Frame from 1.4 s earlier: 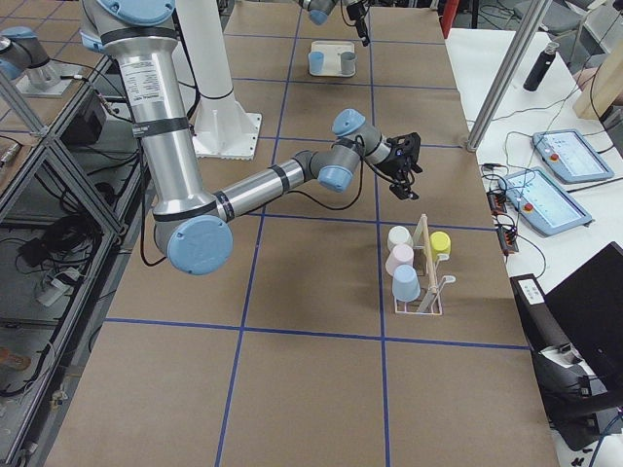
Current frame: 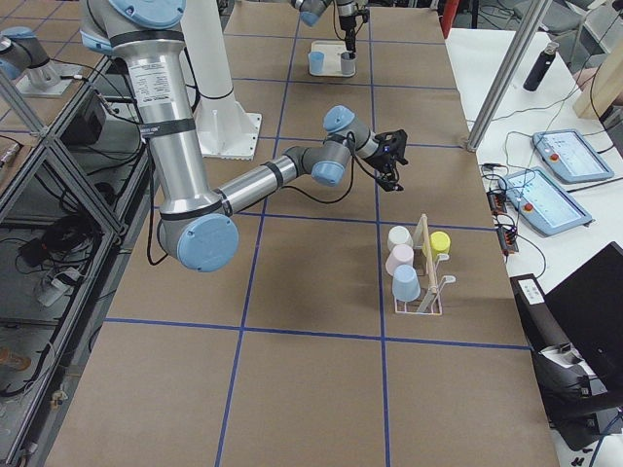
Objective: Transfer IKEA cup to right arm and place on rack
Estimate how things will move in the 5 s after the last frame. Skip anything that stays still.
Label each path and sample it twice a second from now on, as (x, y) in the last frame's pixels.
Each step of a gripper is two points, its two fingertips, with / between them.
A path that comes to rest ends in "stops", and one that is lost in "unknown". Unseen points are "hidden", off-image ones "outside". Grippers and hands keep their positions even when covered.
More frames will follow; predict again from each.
grey cup: (348, 63) (353, 61) (359, 58) (365, 57) (370, 59) (370, 54) (367, 43) (360, 41) (353, 41) (346, 40) (346, 40)
robot's left gripper: (353, 54)/(351, 59) (350, 58)/(350, 58) (354, 51)/(354, 51) (364, 51)/(365, 51) (368, 58)/(368, 58) (371, 56)/(372, 56) (364, 49)/(364, 49) (354, 47)/(355, 47) (346, 50)/(346, 49) (338, 51)/(338, 51) (336, 51)/(336, 51)
robot's right gripper: (405, 166)/(401, 190) (405, 167)/(400, 190) (402, 160)/(398, 184) (386, 136)/(383, 159) (366, 96)/(361, 121) (351, 59)/(342, 84) (349, 47)/(338, 71) (349, 41)/(337, 65) stops

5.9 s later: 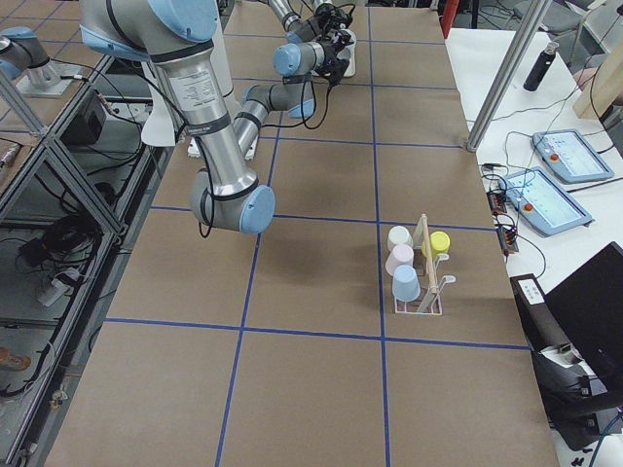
grey cup: (346, 41) (371, 79) (407, 123) (445, 168) (478, 210) (469, 229) (460, 248) (455, 253) (452, 257) (448, 260) (444, 263)
robot's left gripper: (330, 55)/(342, 37) (344, 58)/(354, 44) (356, 61)/(361, 55) (365, 57)/(368, 58) (366, 53)/(369, 56) (366, 52)/(368, 55) (366, 51)/(368, 54) (367, 50)/(369, 53) (366, 50)/(369, 52) (365, 47)/(367, 50) (352, 33)/(353, 41)
robot's right gripper: (352, 43)/(343, 60) (376, 72)/(371, 91) (412, 106)/(410, 124) (458, 147)/(458, 163) (487, 201)/(488, 216) (473, 228)/(474, 244) (466, 238)/(466, 255) (462, 245)/(462, 263) (460, 244)/(460, 265) (459, 240)/(459, 265) (455, 223)/(455, 248)

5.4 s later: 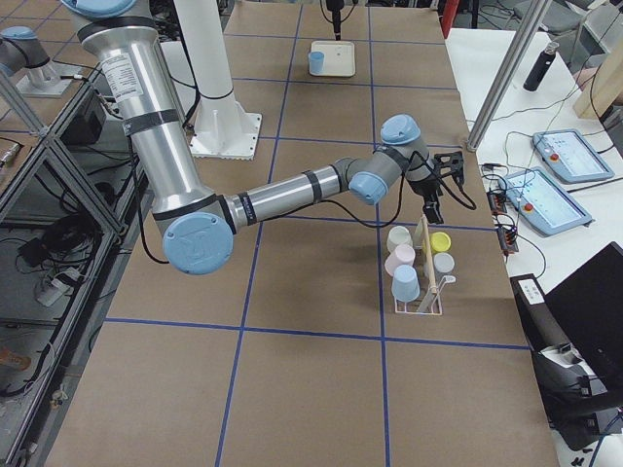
light blue cup: (315, 62) (315, 62) (315, 62) (315, 62) (315, 62) (315, 62) (320, 64) (327, 66) (333, 69) (348, 69) (364, 69)
robot's left gripper: (338, 31)/(338, 41) (324, 34)/(323, 43) (315, 42)/(313, 51) (314, 45)/(312, 54) (314, 48)/(312, 57) (313, 52)/(311, 59) (312, 57)/(312, 58) (312, 56)/(312, 56) (328, 65)/(328, 65) (344, 71)/(344, 71) (359, 71)/(359, 71)
robot's right gripper: (439, 197)/(440, 222) (426, 184)/(427, 209) (421, 178)/(422, 203) (419, 177)/(420, 202) (419, 177)/(420, 202) (419, 178)/(420, 203) (418, 179)/(419, 203) (416, 175)/(416, 200) (407, 159)/(404, 184) (396, 143)/(391, 168) (390, 127)/(382, 152)

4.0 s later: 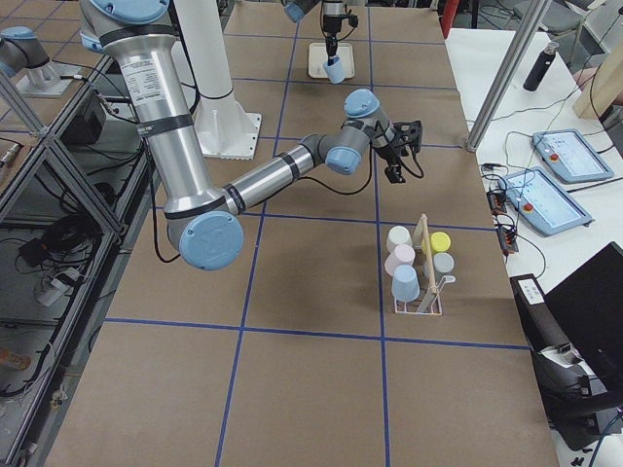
light blue cup: (334, 69) (350, 69) (365, 69) (367, 65) (366, 59) (363, 55) stops
robot's left gripper: (329, 65)/(329, 66) (345, 71)/(346, 71) (360, 71)/(360, 70) (365, 67)/(365, 67) (360, 67)/(360, 67) (355, 66)/(356, 65) (351, 65)/(351, 65) (350, 64)/(350, 63) (349, 63)/(350, 63) (349, 64)/(349, 63) (346, 68)/(353, 56)
robot's right gripper: (406, 158)/(403, 182) (396, 142)/(390, 166) (390, 125)/(382, 150) (386, 102)/(374, 127) (381, 74)/(365, 97) (378, 62)/(359, 83) (376, 59)/(357, 79) (375, 59)/(356, 79) (372, 59)/(354, 78) (372, 59)/(355, 75) (370, 59)/(357, 73)

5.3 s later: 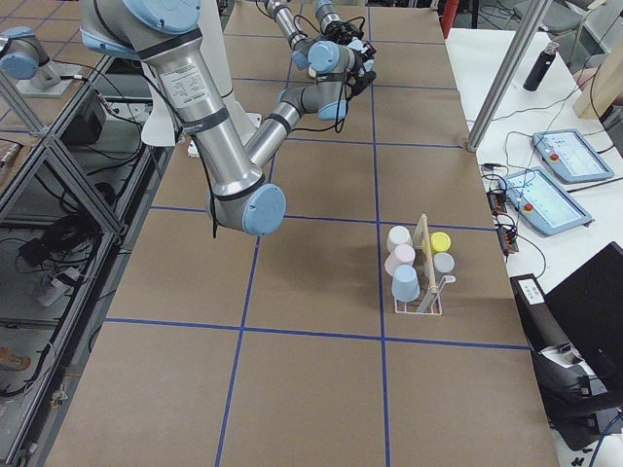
light blue cup: (360, 53) (385, 68) (417, 108) (446, 151) (458, 196) (470, 241) (475, 269) (469, 273) (465, 277) (461, 281) (452, 285)
robot's left gripper: (345, 70)/(356, 50) (356, 66)/(368, 45) (369, 60)/(378, 43) (380, 54)/(387, 46) (391, 46)/(397, 46) (394, 37)/(397, 43) stops
robot's right gripper: (373, 58)/(359, 72) (401, 69)/(389, 86) (431, 107)/(424, 127) (459, 144)/(455, 164) (486, 197)/(484, 215) (495, 244)/(493, 261) (487, 259)/(485, 277) (481, 262)/(478, 281) (477, 266)/(474, 284) (473, 272)/(470, 291) (469, 267)/(465, 293)

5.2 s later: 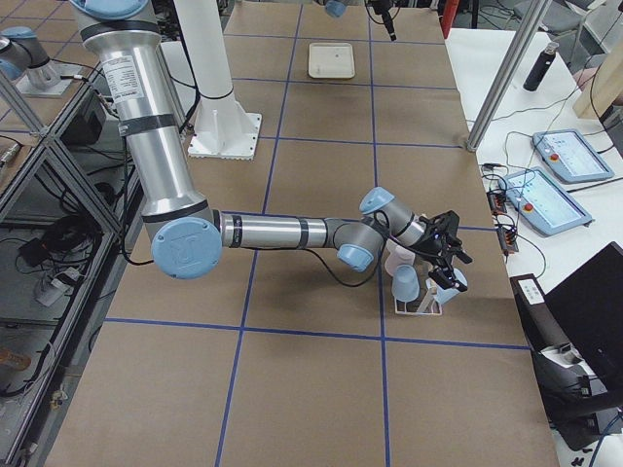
robot's left gripper: (391, 34)/(393, 41) (390, 31)/(390, 41) (390, 28)/(389, 38) (390, 7)/(387, 18) outside outside outside outside outside outside/(362, 2) outside/(359, 2)
robot's right gripper: (470, 264)/(465, 290) (468, 254)/(466, 280) (482, 254)/(483, 281) (486, 256)/(495, 284) (420, 252)/(429, 281) (383, 248)/(394, 277) (372, 241)/(384, 270) (368, 243)/(379, 272) (354, 263)/(362, 293) (356, 259)/(363, 290) (358, 253)/(365, 283)

